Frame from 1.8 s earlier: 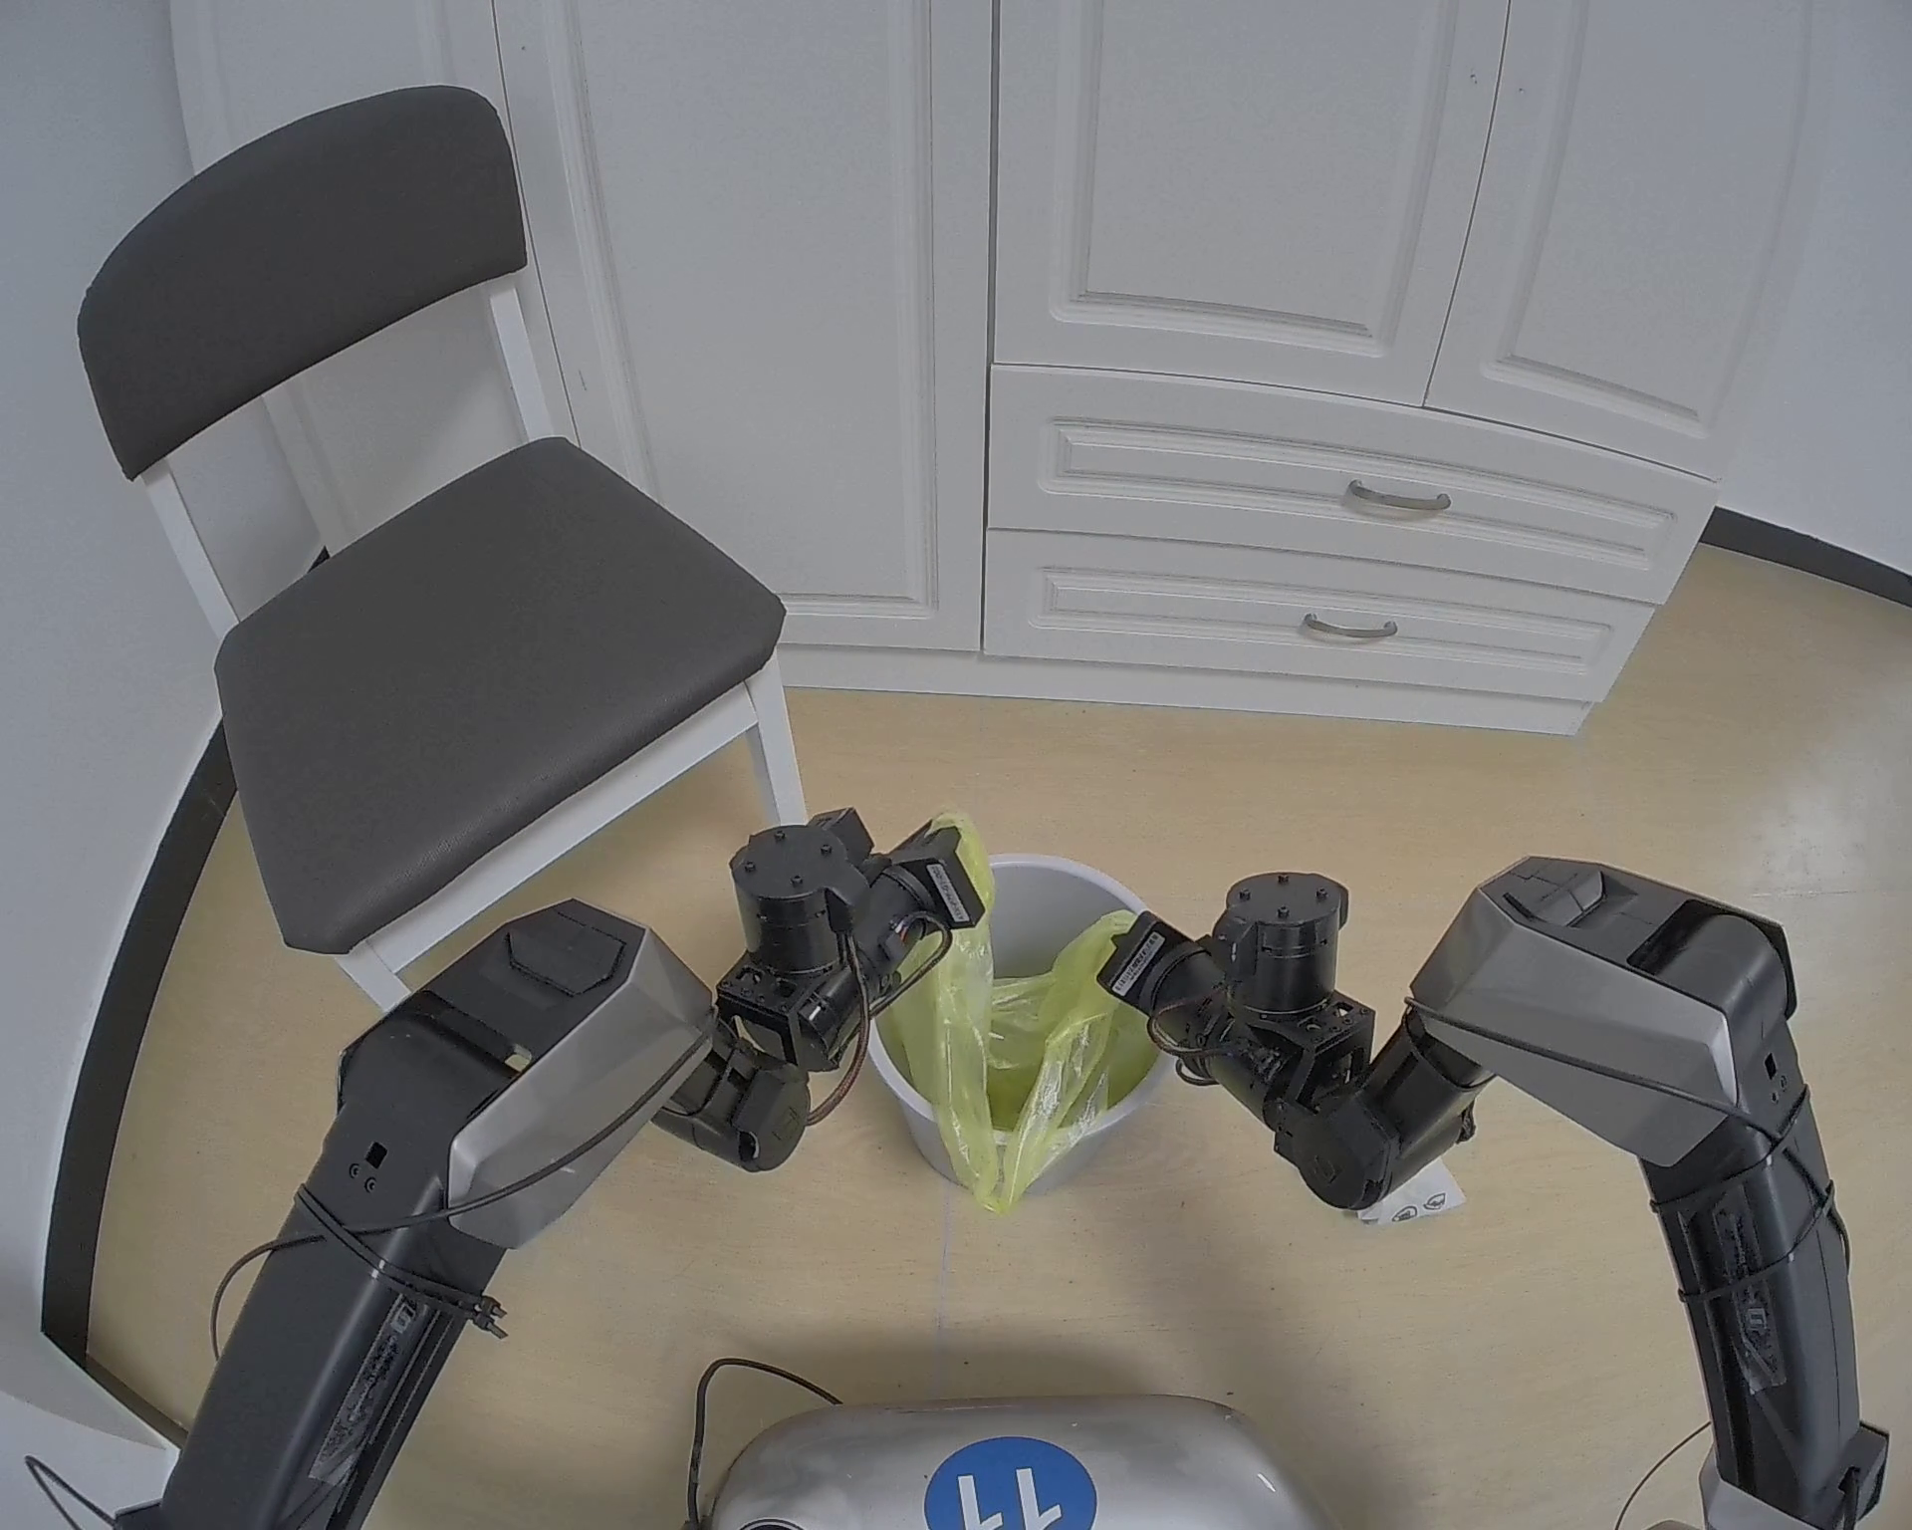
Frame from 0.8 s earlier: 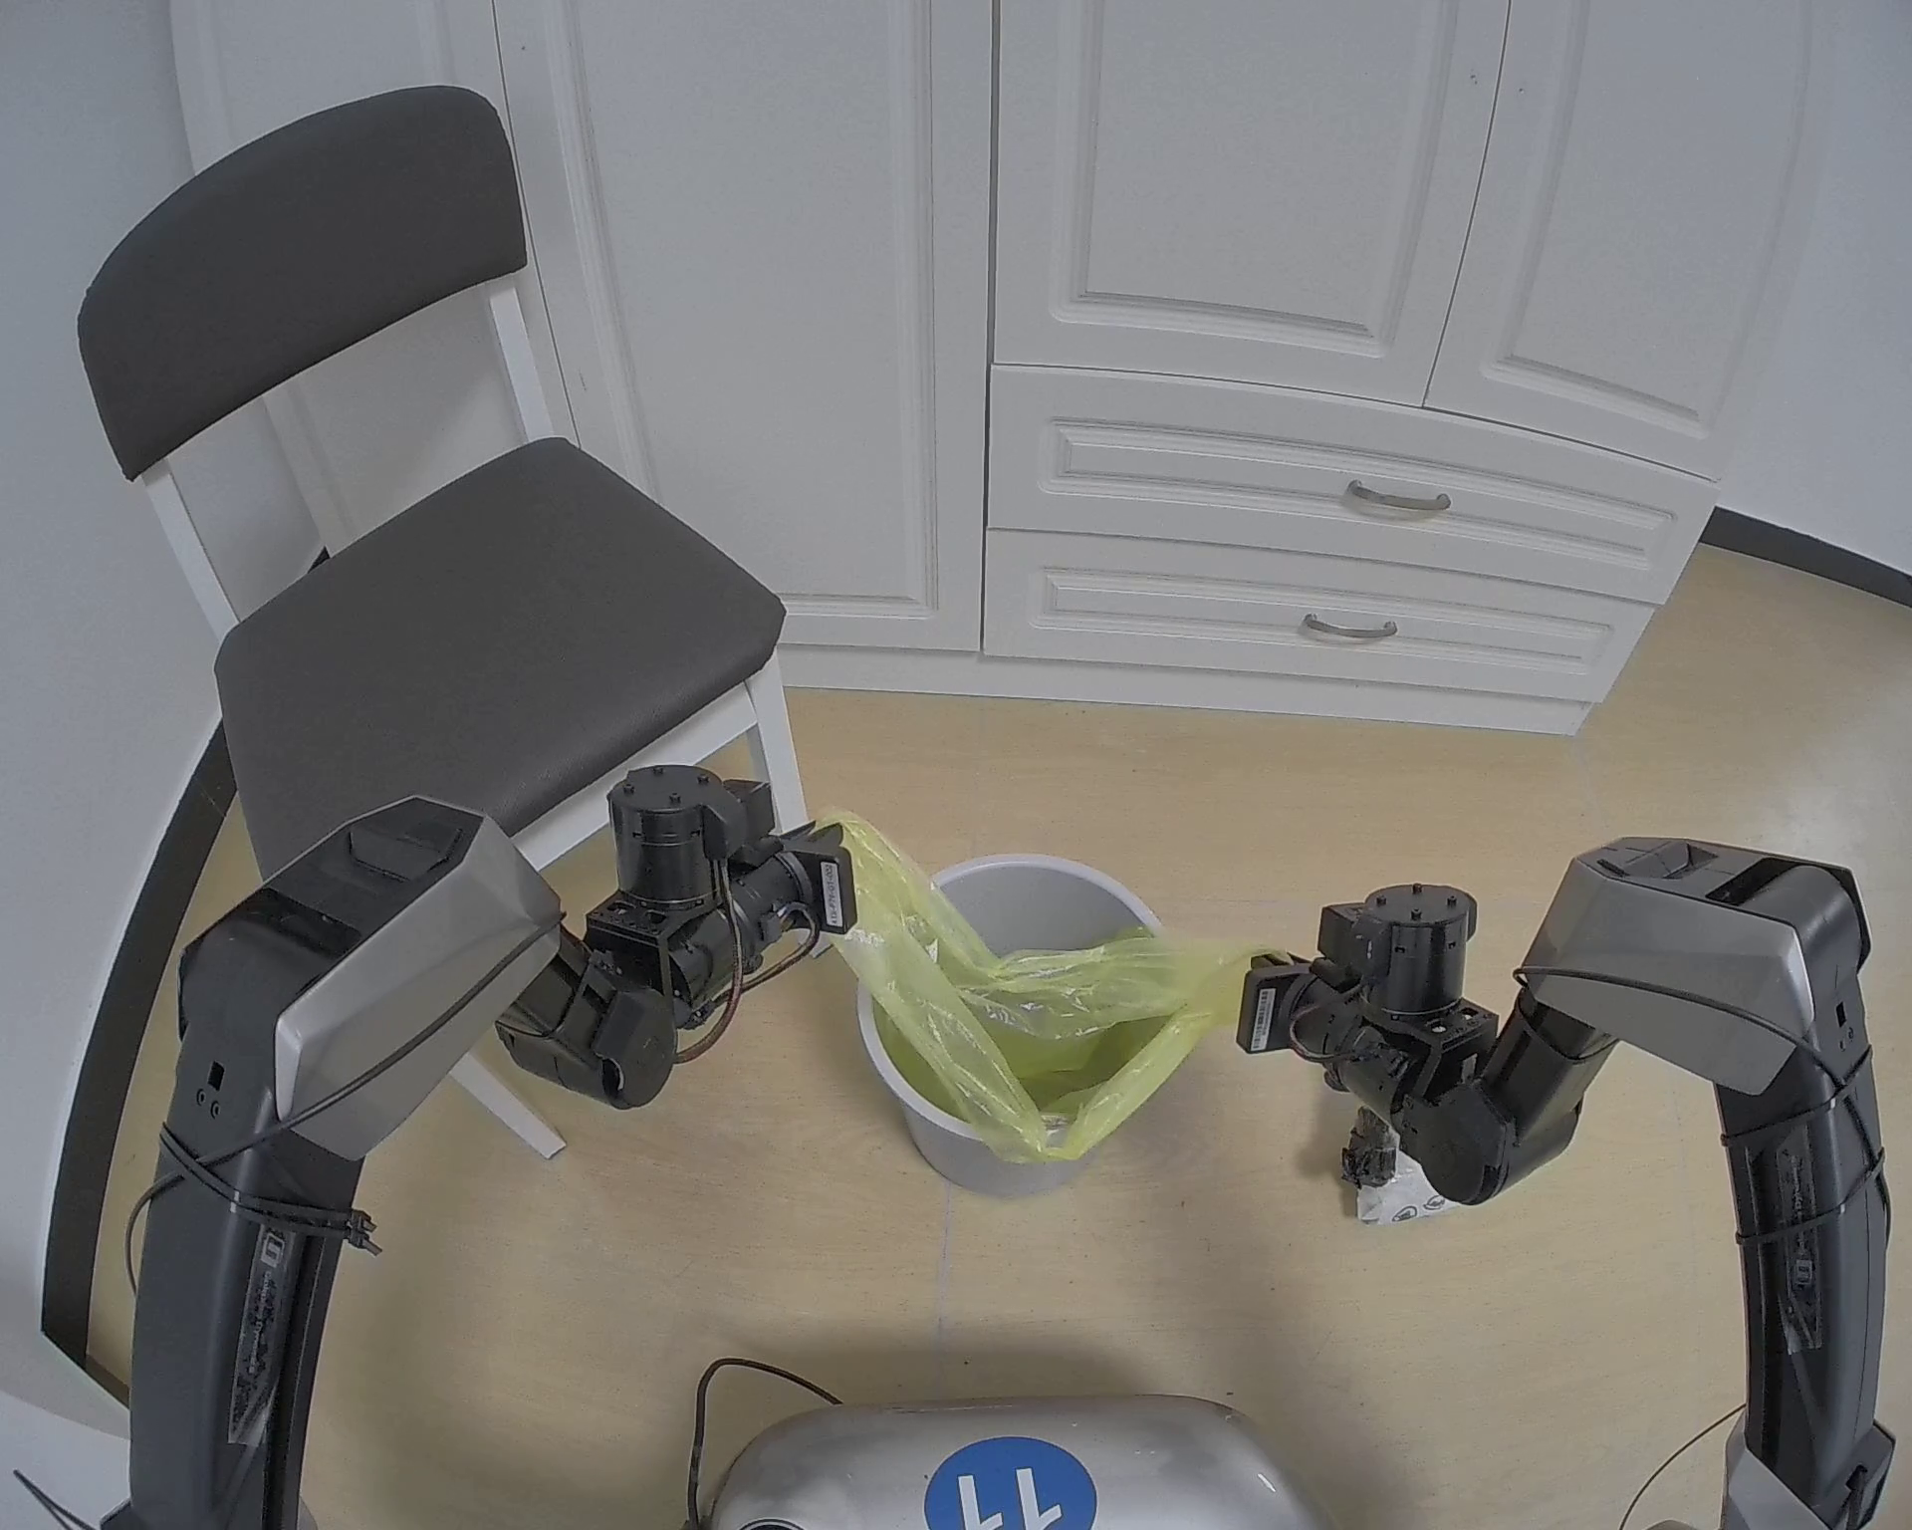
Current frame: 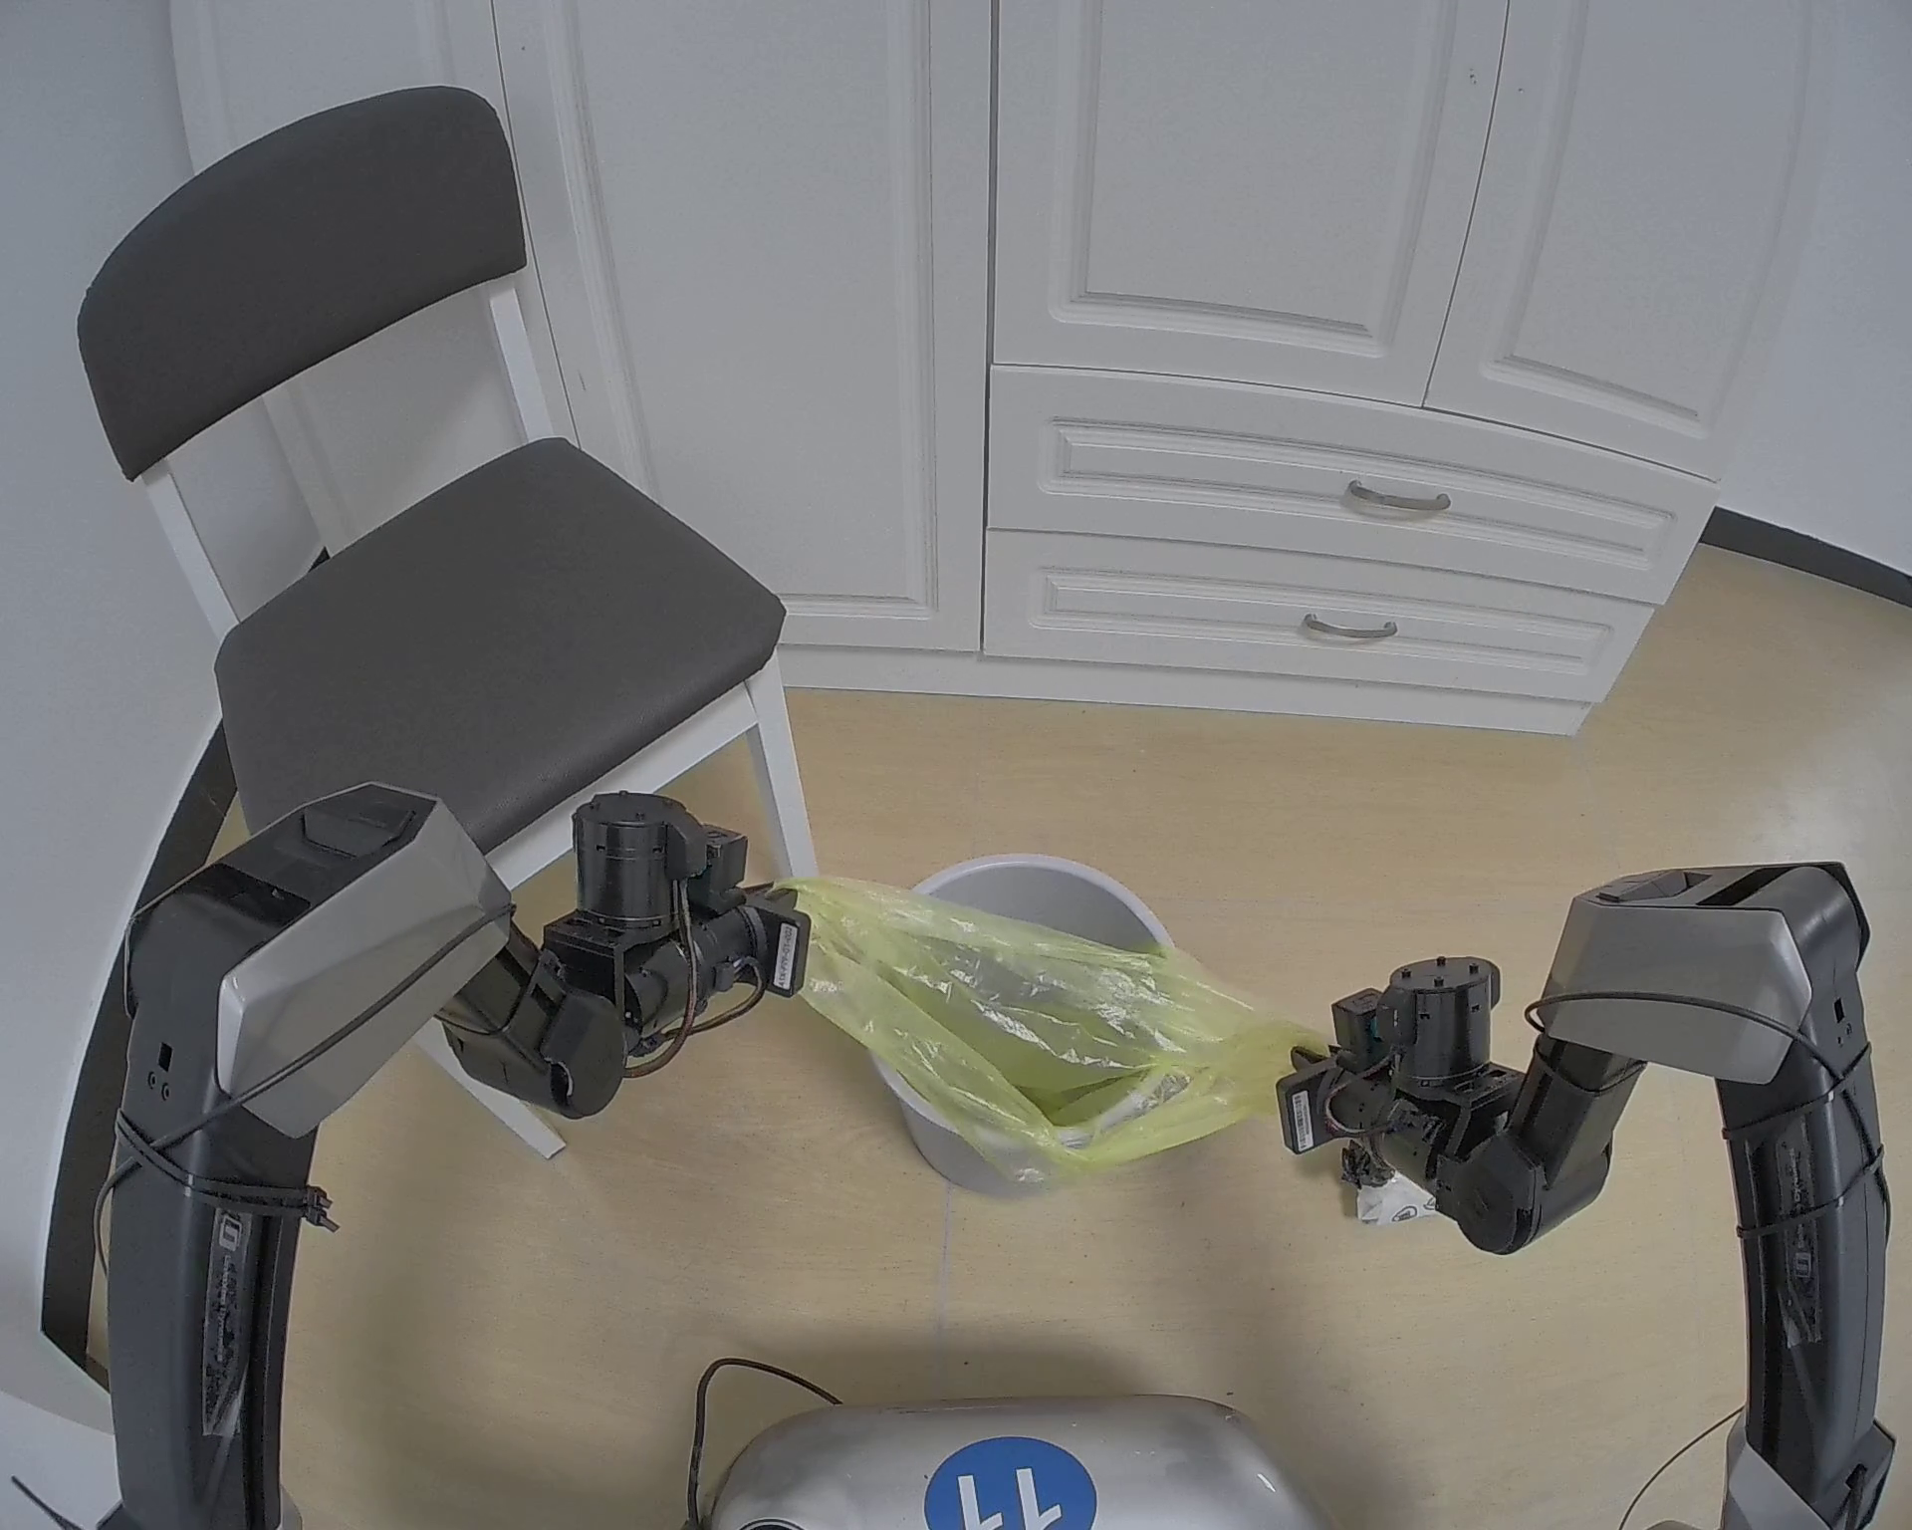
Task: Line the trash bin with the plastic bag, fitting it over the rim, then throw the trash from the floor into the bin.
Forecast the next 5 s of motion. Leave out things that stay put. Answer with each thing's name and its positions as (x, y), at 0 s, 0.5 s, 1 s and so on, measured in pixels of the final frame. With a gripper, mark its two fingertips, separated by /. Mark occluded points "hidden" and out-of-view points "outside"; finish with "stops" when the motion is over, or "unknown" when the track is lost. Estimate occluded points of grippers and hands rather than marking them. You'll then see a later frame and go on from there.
robot's left gripper: (779, 889)/(786, 891) (762, 934)/(769, 937) (778, 977)/(785, 980) (809, 936)/(815, 938) (825, 927)/(831, 929) (809, 958)/(815, 961) (785, 942)/(792, 944) (801, 938)/(808, 941) (800, 937)/(807, 940) (789, 934)/(830, 949) (742, 946)/(850, 1008)
robot's right gripper: (1299, 1053)/(1305, 1051) (1307, 1101)/(1312, 1098) (1295, 1124)/(1300, 1121) (1274, 1075)/(1279, 1073) (1291, 1026)/(1296, 1024) (1267, 1073)/(1273, 1070) (1265, 1075)/(1272, 1073) (1188, 1085)/(1298, 1040) (1229, 1034)/(1316, 1004) (1214, 1014)/(1313, 987) (1159, 1003)/(1275, 975)

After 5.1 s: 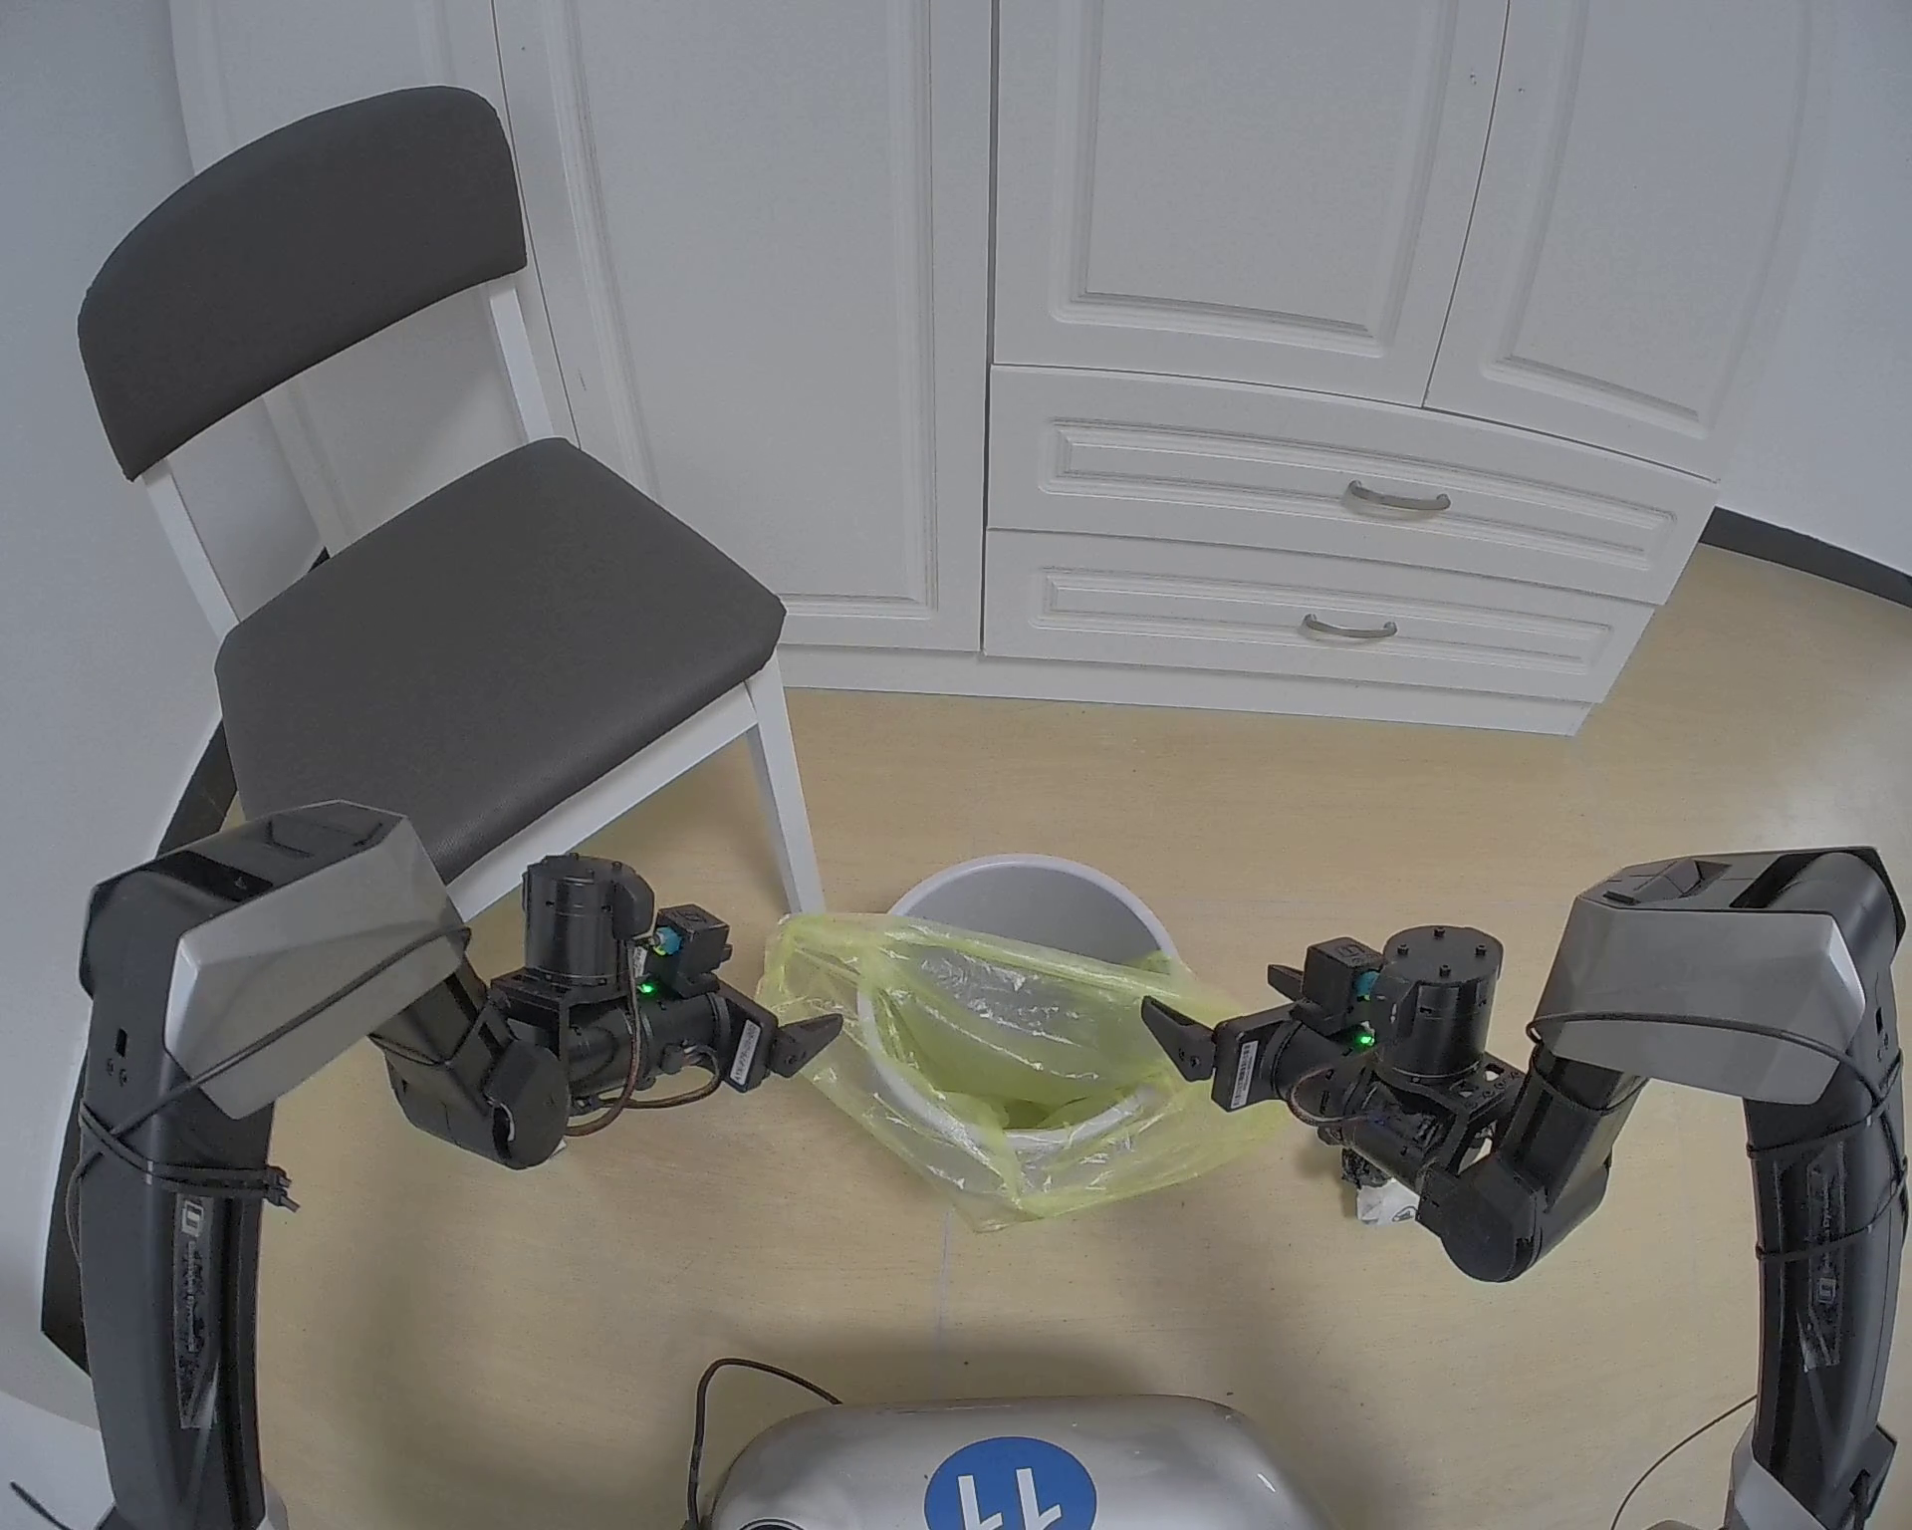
yellow plastic bag: (1028, 1061) (1028, 1061) (1028, 1061) (1028, 1061) (1028, 1061) (1028, 1061) (1028, 1052) (1028, 986) stops
robot's left gripper: (728, 949)/(835, 1016) (733, 899)/(840, 971) (769, 821)/(896, 881) (723, 693)/(865, 750) (651, 615)/(799, 665) (648, 614)/(795, 664) (650, 621)/(796, 671) (651, 625)/(796, 675) (661, 633)/(805, 688) (666, 647)/(809, 704) (750, 744)/(889, 813)
robot's right gripper: (1151, 1005)/(1270, 974) (1138, 1001)/(1264, 970) (1119, 1011)/(1250, 972) (1052, 970)/(1176, 911) (1033, 992)/(1141, 907) (1014, 999)/(1116, 923) (1062, 930)/(1068, 926) (1085, 790)/(1091, 788) (1080, 771)/(1110, 766) (1048, 796)/(1174, 770) (1089, 917)/(1218, 905)

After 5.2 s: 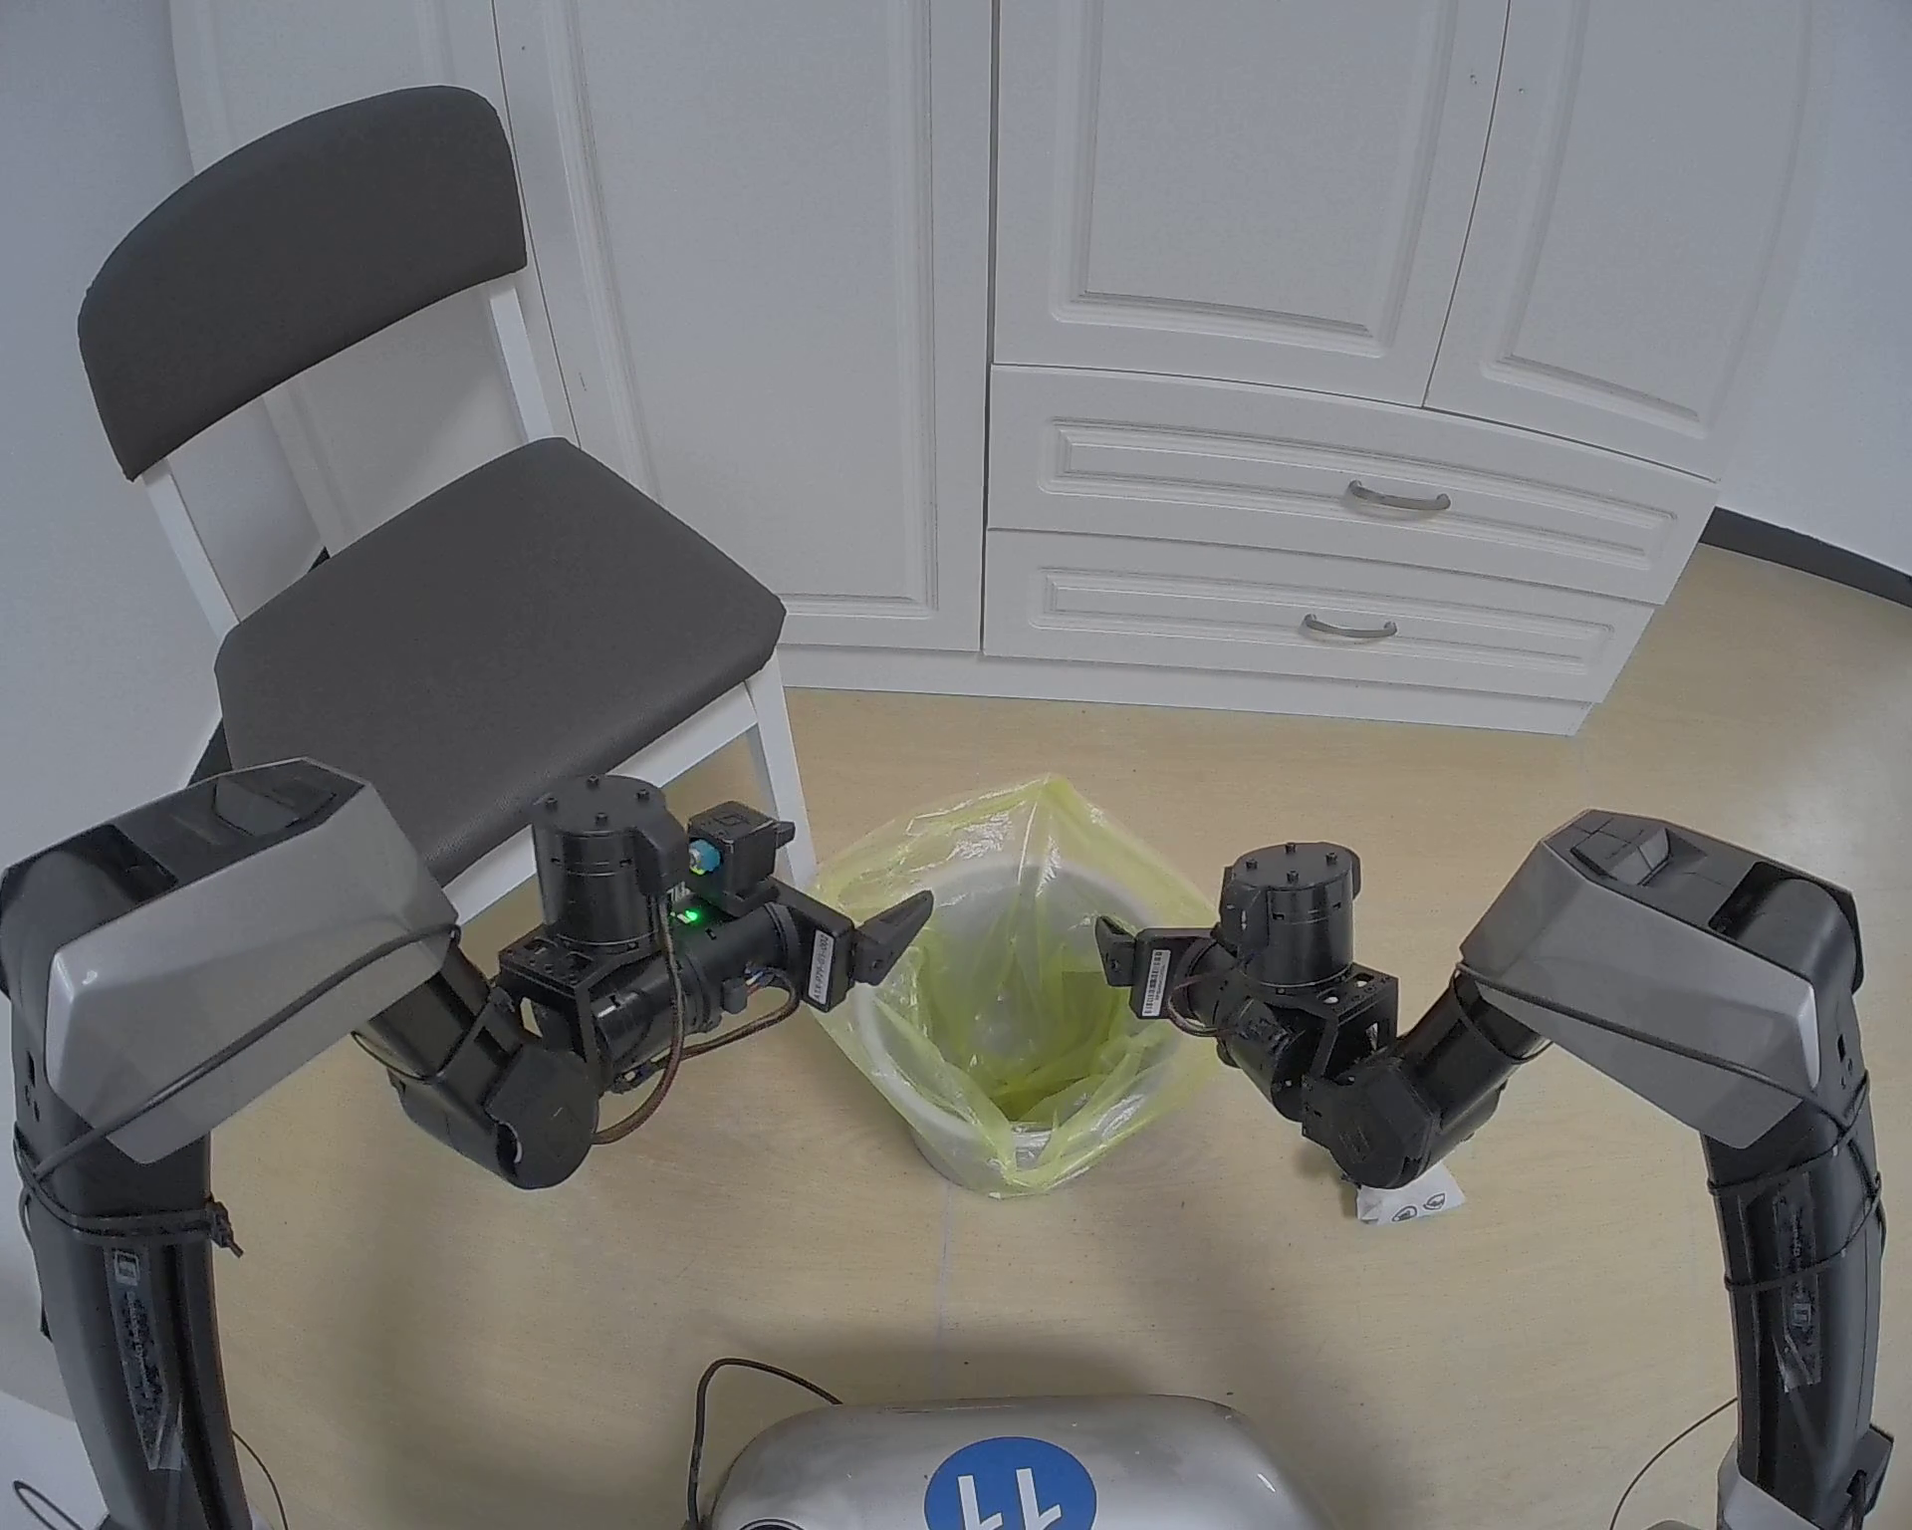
yellow plastic bag: (1028, 986) (1028, 986) (1028, 984) (1028, 979) (1025, 985) (1019, 1004) (1019, 1012) stops
robot's left gripper: (789, 830)/(921, 894) (791, 869)/(923, 871) (771, 881)/(895, 878) (766, 880)/(886, 870) (769, 885)/(887, 872) (749, 909)/(863, 896) (732, 929)/(849, 920) (692, 933)/(814, 952) (695, 930)/(818, 950) (709, 927)/(836, 951) (750, 900)/(884, 927)
robot's right gripper: (1110, 923)/(1241, 922) (1162, 910)/(1288, 920) (1189, 903)/(1306, 925) (1193, 869)/(1299, 907) (1189, 861)/(1288, 905) (1187, 895)/(1284, 935) (1200, 904)/(1300, 943) (1220, 956)/(1334, 967) (1196, 1052)/(1309, 1049) (1187, 1104)/(1302, 1089) (1117, 1162)/(1239, 1135)

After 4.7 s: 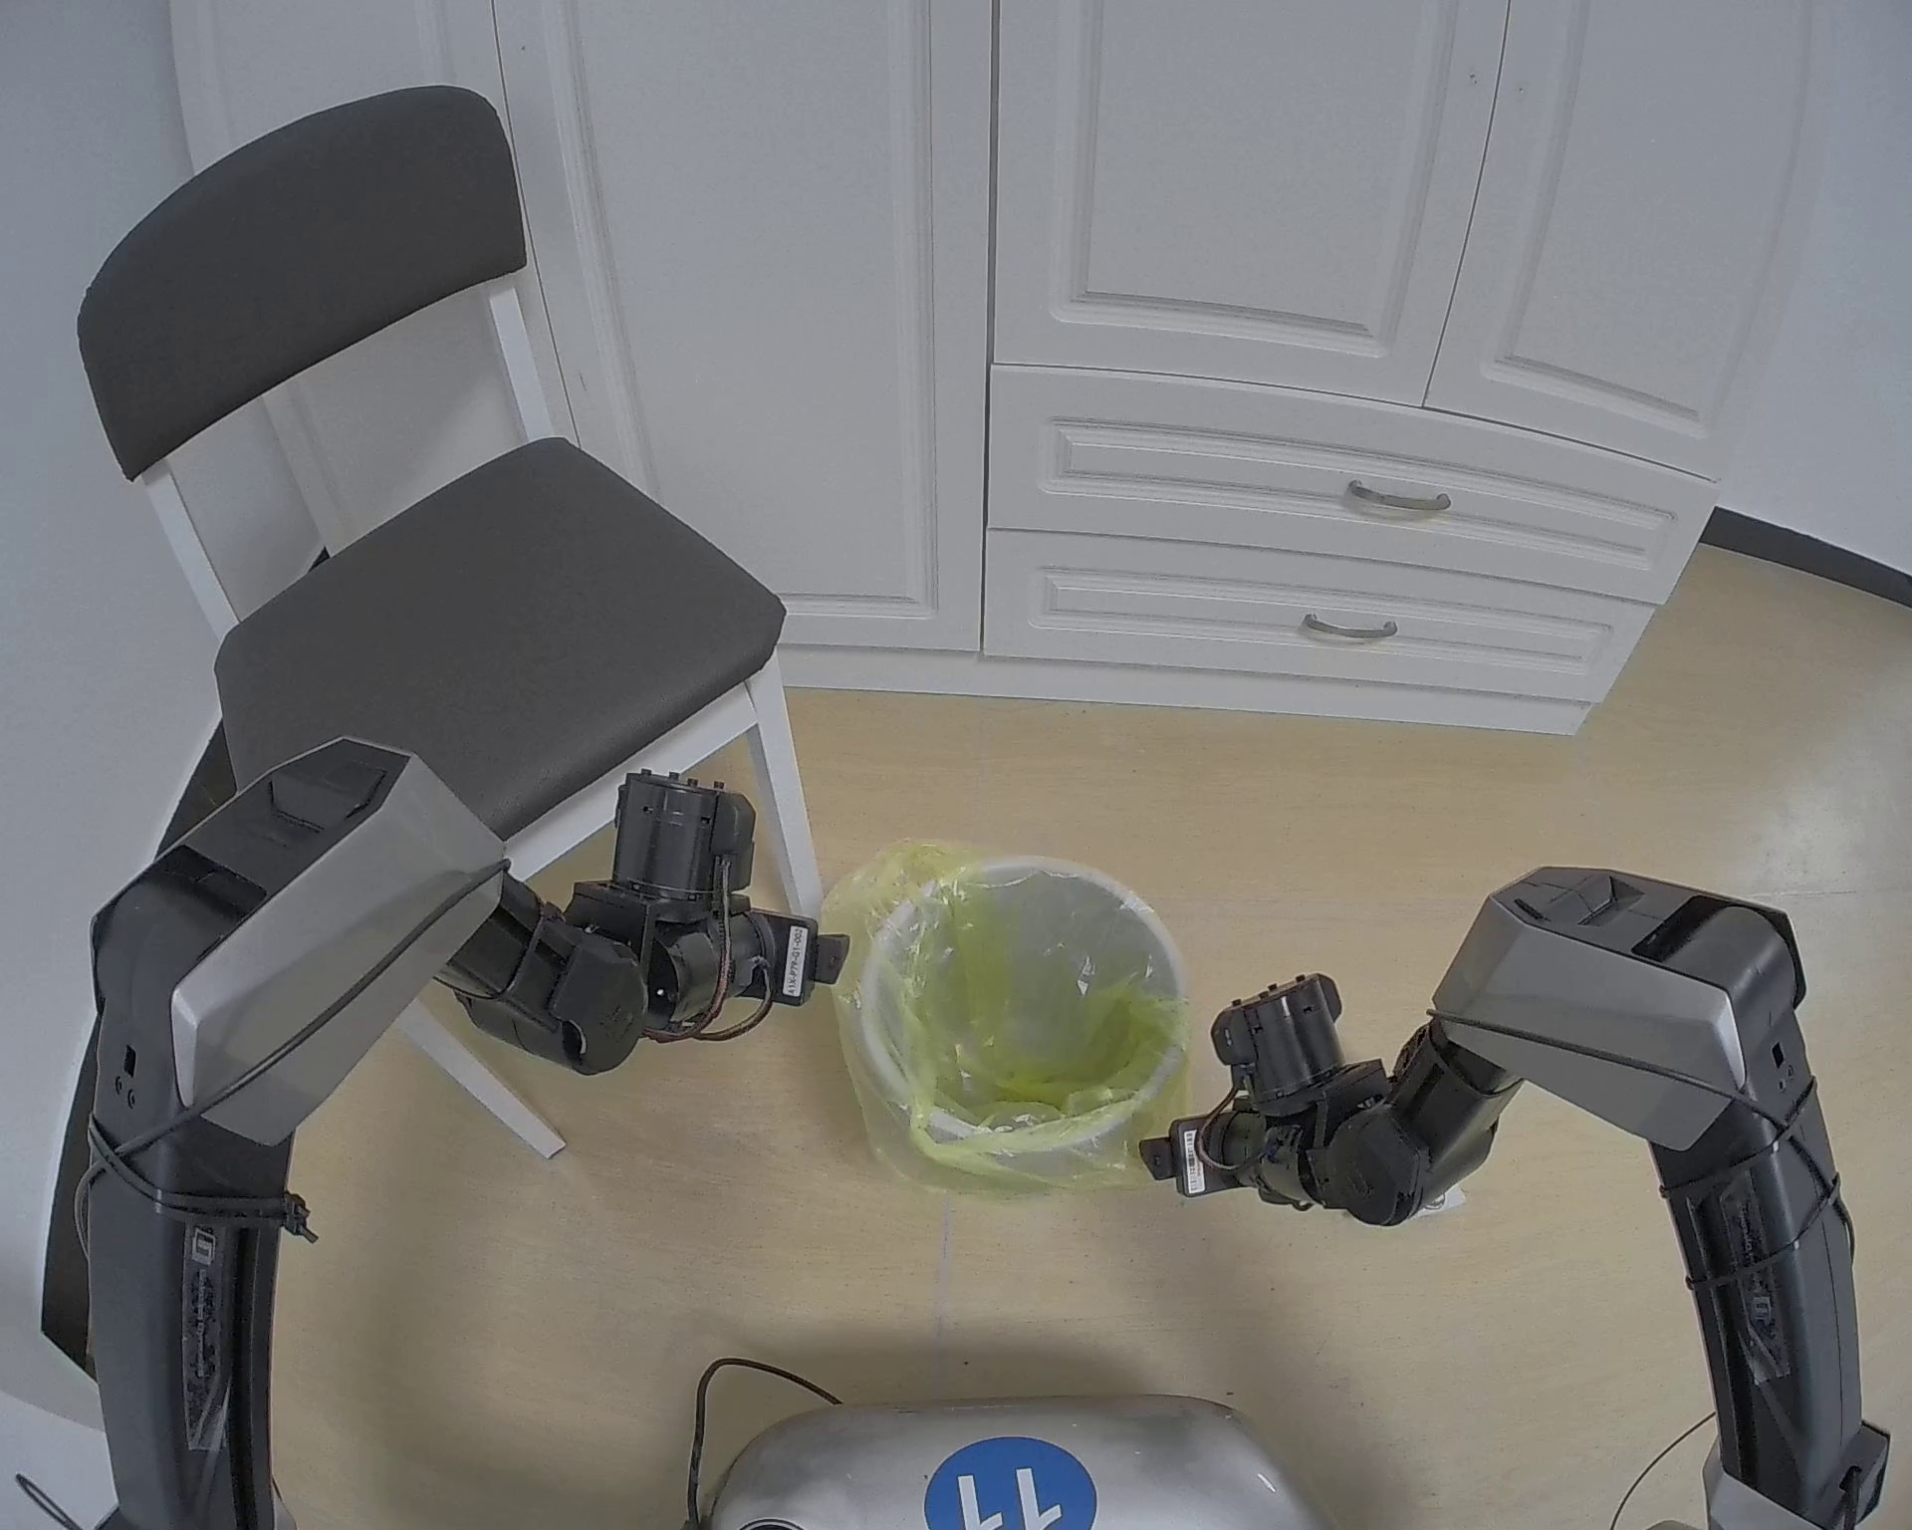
robot's left gripper: (712, 916)/(841, 940) (787, 927)/(923, 959) (794, 964)/(929, 1011) (745, 974)/(874, 1028) (712, 977)/(837, 1029) (712, 974)/(834, 1004) (730, 999)/(850, 1005) (735, 1028)/(853, 1024) (705, 996)/(820, 990) (700, 914)/(813, 903) (769, 912)/(877, 902)
robot's right gripper: (1152, 1147)/(1271, 1122) (1117, 1169)/(1240, 1141) (1142, 1154)/(1270, 1113) (1146, 1087)/(1276, 1053) (1152, 1079)/(1282, 1047) (1152, 1086)/(1280, 1053) (1161, 1081)/(1287, 1052) (1165, 1086)/(1289, 1058) (1169, 1085)/(1294, 1055) (1160, 1041)/(1285, 1016) (1154, 1023)/(1278, 1001)

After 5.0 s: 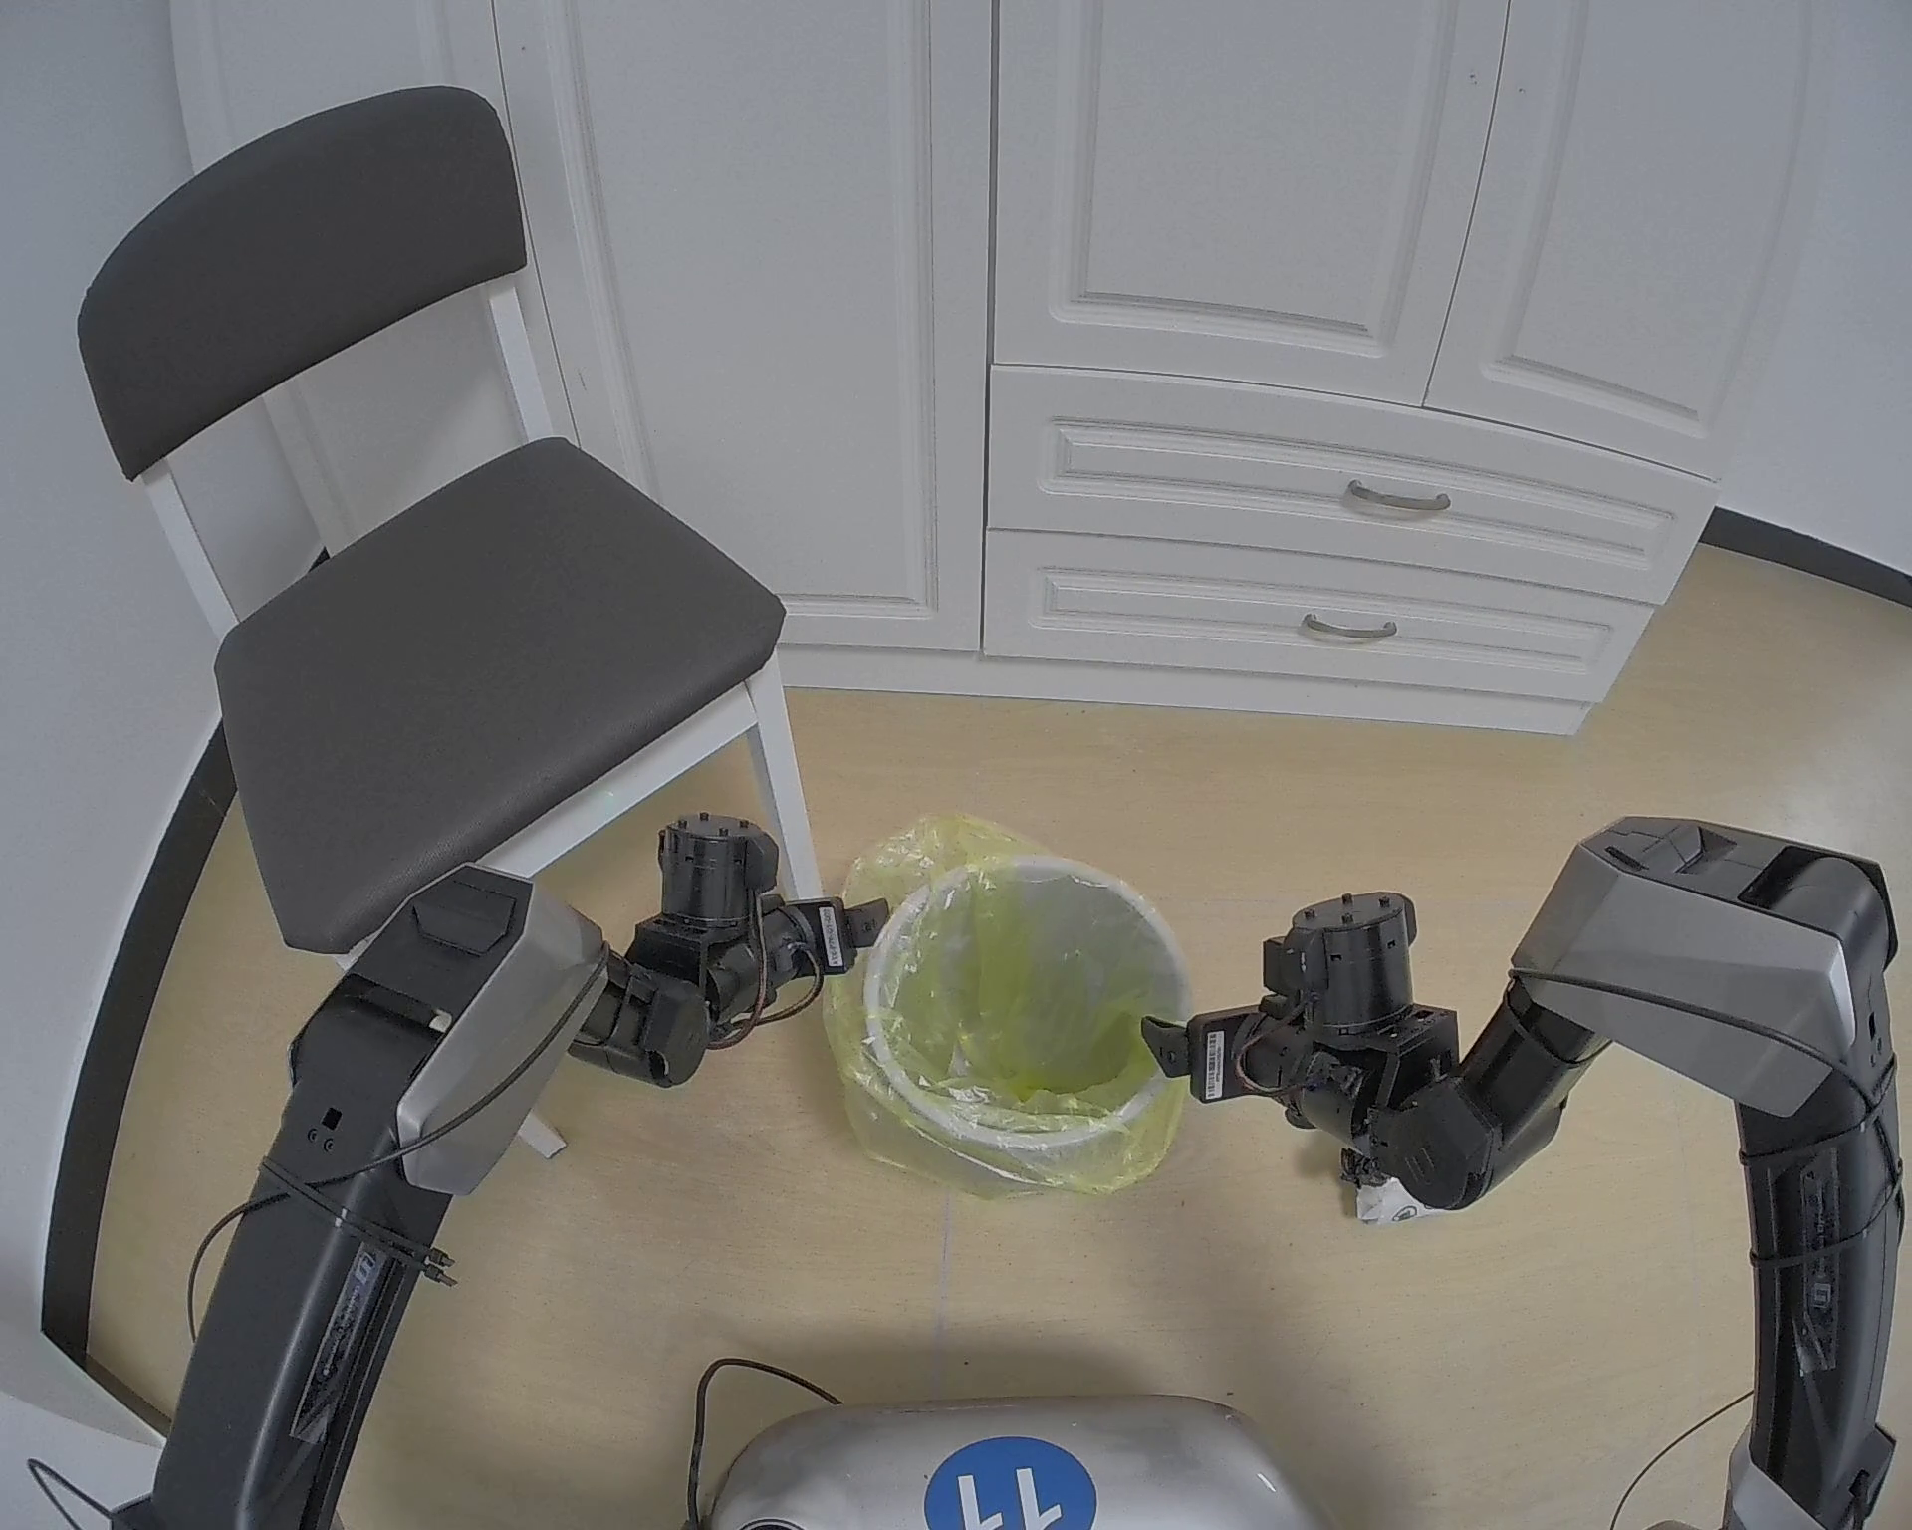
robot's left gripper: (769, 912)/(877, 902) (766, 978)/(872, 978) (747, 1001)/(854, 1008) (688, 994)/(792, 1027) (768, 1006)/(853, 1076) (806, 1035)/(895, 1105) (814, 984)/(908, 1042) (810, 984)/(894, 1046) (811, 1017)/(888, 1082) (747, 1001)/(822, 1080) (764, 885)/(874, 926)
robot's right gripper: (1154, 1023)/(1278, 1001) (1161, 1029)/(1284, 1008) (1161, 1045)/(1284, 1022) (1158, 1056)/(1281, 1031) (1153, 1064)/(1277, 1038) (1152, 1066)/(1275, 1039) (1154, 1067)/(1277, 1040) (1159, 1065)/(1282, 1039) (1163, 1067)/(1284, 1042) (1168, 1047)/(1291, 1023) (1173, 1025)/(1295, 1004)

